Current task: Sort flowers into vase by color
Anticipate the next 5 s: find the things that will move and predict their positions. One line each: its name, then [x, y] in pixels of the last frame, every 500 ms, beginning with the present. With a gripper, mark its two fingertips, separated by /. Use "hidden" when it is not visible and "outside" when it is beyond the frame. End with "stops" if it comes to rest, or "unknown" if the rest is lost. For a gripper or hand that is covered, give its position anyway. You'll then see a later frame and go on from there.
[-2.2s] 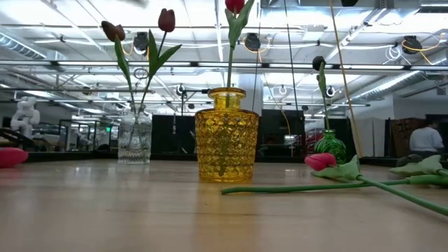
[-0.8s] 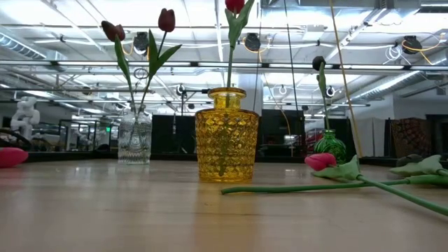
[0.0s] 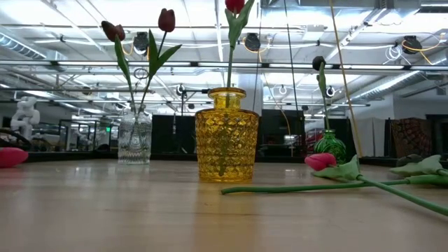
black tulip: hidden hidden hidden hidden hidden hidden hidden hidden [319, 7] [316, 26] [311, 51]
robot's right gripper: outside outside outside outside outside outside outside outside outside [310, 28]/[311, 29] [302, 50]/[302, 50]

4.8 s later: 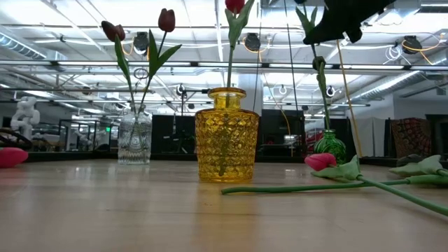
green glass vase: [330, 148] [349, 151] [342, 150] [341, 150] [341, 150] [341, 150] [341, 150] [341, 150] [339, 150] [331, 149] [324, 150]
black tulip: [323, 95] [339, 96] stops
black tulip: [313, 46] [308, 59] [309, 58] [310, 68] [311, 77] [313, 87] [313, 86] [313, 86] [311, 86] [307, 90] [305, 92]
robot's right gripper: [305, 43]/[305, 43] [299, 56]/[299, 56] [300, 54]/[300, 54] [303, 58]/[304, 58] [308, 65]/[312, 67] [321, 62]/[328, 69] [355, 107]/[361, 109] [358, 130]/[359, 130] [348, 139]/[348, 139] [337, 134]/[337, 134] [333, 131]/[333, 131]

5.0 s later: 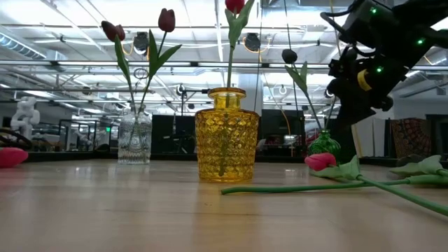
green glass vase: [324, 150] [324, 150] [320, 150] [312, 150] stops
black tulip: [428, 167] [428, 167] [428, 167] [428, 167] [428, 167] [428, 167] [427, 168] [419, 167] [406, 165] [384, 67] [365, 0]
long green-stemmed tulip: [389, 183] [389, 183] [389, 183] [389, 183] [389, 183] [389, 183] [388, 184] [392, 183] [398, 182] stops
robot's right gripper: [333, 131]/[333, 131] [344, 133]/[344, 133] [334, 146]/[334, 146] [324, 143]/[324, 143] [346, 124]/[346, 124] [394, 116]/[395, 117] [414, 141]/[428, 150] [406, 174]/[425, 182] [385, 166]/[386, 166] [352, 55]/[352, 56] outside

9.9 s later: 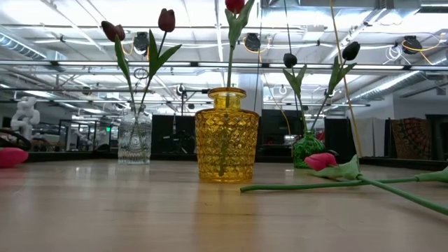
black tulip: hidden [314, 4] [318, 18] [321, 29] [321, 35] [319, 38] [317, 42] [315, 48] [315, 53] [318, 59] [321, 65]
robot's right gripper: outside outside [314, 12]/[314, 12] [318, 28]/[318, 28] [316, 29]/[316, 29] [313, 34]/[313, 35] [312, 31]/[312, 31] [310, 41]/[310, 41] [306, 49]/[306, 50] [308, 63]/[309, 65] [318, 63]/[320, 70]

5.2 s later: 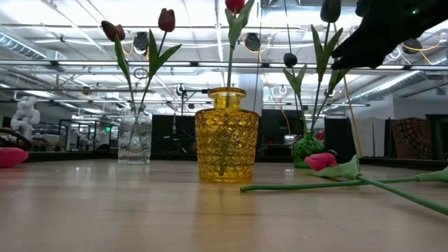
pink tulip: [359, 177] [359, 177] [359, 177] [359, 177] [359, 177] [359, 177] [348, 166] [335, 153] hidden hidden hidden
robot's left gripper: outside outside outside [80, 49]/[63, 19] [76, 52]/[57, 23] [58, 45]/[29, 12] [53, 44]/[20, 9] [56, 43]/[24, 8] outside outside outside
robot's right gripper: [329, 56]/[329, 67] [364, 57]/[362, 75] [371, 54]/[371, 76] [377, 84]/[388, 116] [342, 115]/[368, 145] [328, 157]/[365, 174] [342, 179]/[356, 184] [345, 158]/[346, 158] outside outside outside

